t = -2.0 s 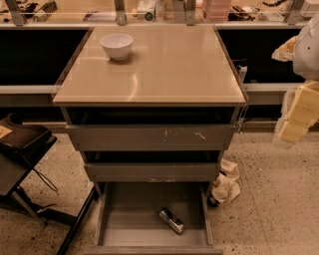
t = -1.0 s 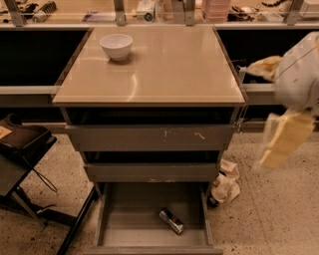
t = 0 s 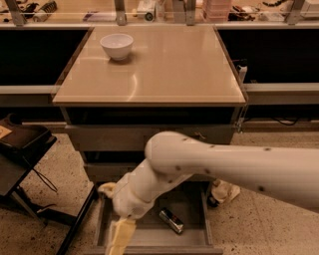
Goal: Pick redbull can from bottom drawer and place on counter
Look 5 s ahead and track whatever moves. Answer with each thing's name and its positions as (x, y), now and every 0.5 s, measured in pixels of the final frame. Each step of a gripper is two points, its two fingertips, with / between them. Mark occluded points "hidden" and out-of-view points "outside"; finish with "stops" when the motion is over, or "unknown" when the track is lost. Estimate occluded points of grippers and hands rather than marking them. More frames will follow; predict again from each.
robot gripper: (112, 253)/(99, 189) (103, 253)/(94, 197) (118, 253)/(109, 195) (151, 253)/(146, 195) (157, 253)/(152, 194) (170, 249)/(175, 184) (189, 233)/(200, 172) (189, 226)/(201, 169) (187, 206)/(203, 162) (186, 206)/(202, 166) (180, 213)/(198, 175)

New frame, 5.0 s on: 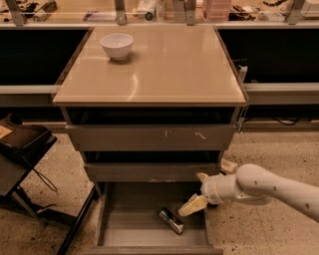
robot gripper: (180, 213)/(198, 175) (172, 216)/(193, 184) (171, 222)/(191, 191) (170, 217)/(192, 190) (170, 212)/(195, 187) (166, 217)/(191, 195) (162, 226)/(186, 206) (159, 229)/(185, 207) (159, 229)/(185, 207) (158, 230)/(184, 209) (158, 231)/(184, 210)

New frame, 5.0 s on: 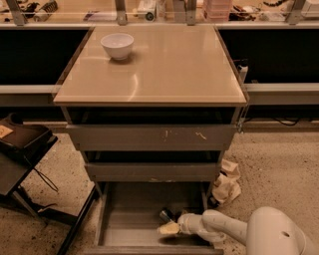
Red Bull can: (171, 221) (171, 221) (174, 219) (178, 218) (181, 216) (200, 201) (201, 202) (202, 206) (205, 203) (211, 199) (222, 191)
robot gripper: (158, 231)/(184, 210) (161, 227)/(180, 213) (167, 223)/(179, 214) (172, 220)/(182, 213) (177, 217)/(186, 211) (196, 202)/(204, 196) (197, 204)/(206, 198) (197, 208)/(206, 201) (200, 206)/(210, 199) (205, 202)/(216, 194) (214, 193)/(227, 183)

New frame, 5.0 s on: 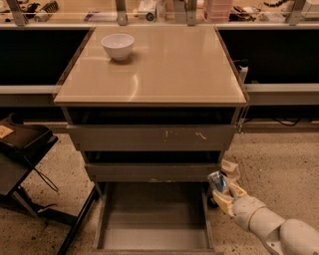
Red Bull can: (222, 191) (224, 181) (230, 155) (231, 123) (231, 119) (236, 101) (241, 84) (224, 61) (195, 43) (192, 50) (199, 75)
robot gripper: (214, 193)/(227, 183) (215, 184)/(229, 174) (221, 158)/(235, 149) (222, 123)/(236, 114) (222, 120)/(236, 110) (227, 103)/(240, 92) (231, 86)/(244, 75) (215, 64)/(228, 53) (186, 45)/(198, 34) (183, 51)/(195, 41) (191, 75)/(201, 67)

